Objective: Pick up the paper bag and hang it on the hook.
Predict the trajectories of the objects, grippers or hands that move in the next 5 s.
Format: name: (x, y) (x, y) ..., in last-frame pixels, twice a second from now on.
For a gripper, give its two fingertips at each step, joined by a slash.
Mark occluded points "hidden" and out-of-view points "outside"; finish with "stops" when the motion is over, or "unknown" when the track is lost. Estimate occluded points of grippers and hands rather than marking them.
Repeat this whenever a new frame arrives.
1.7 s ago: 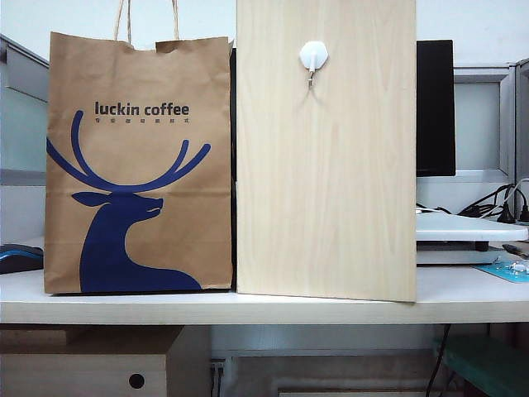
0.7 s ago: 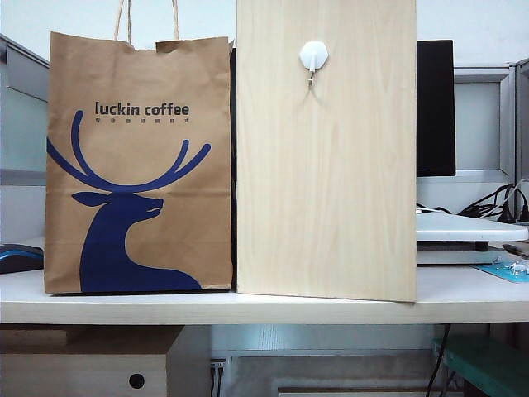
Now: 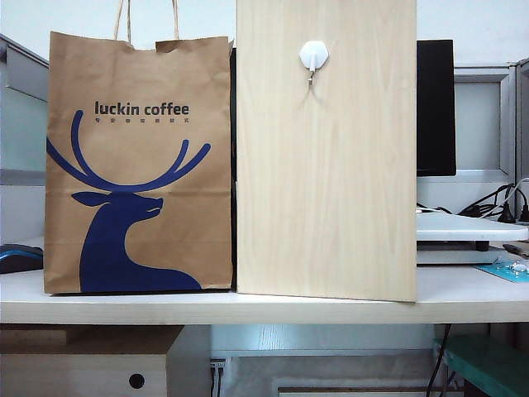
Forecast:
brown paper bag with blue deer logo: (138, 164) (138, 164) (138, 164) (138, 164) (138, 164) (138, 164) (140, 163) (144, 163) (85, 117) (171, 159) (199, 183)
robot's left gripper: outside outside outside outside (97, 25)/(121, 20) (111, 11)/(135, 8) (118, 30)/(130, 28) (122, 25)/(123, 25) outside outside outside

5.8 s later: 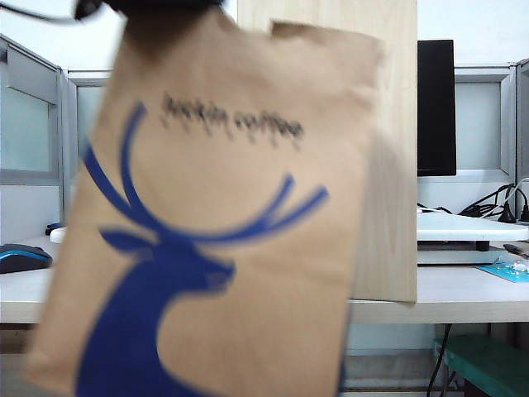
brown paper bag with blue deer logo: (209, 218) (215, 249) (230, 280) (205, 301) (225, 331) (273, 356) (346, 367) stops
robot's left gripper: (215, 6)/(216, 6) (225, 40)/(226, 40) (231, 75)/(232, 75) (222, 94)/(223, 93) (221, 126)/(222, 125) (216, 124)/(232, 117) (212, 126)/(238, 115) (202, 117)/(203, 117) (158, 52)/(159, 52) outside outside

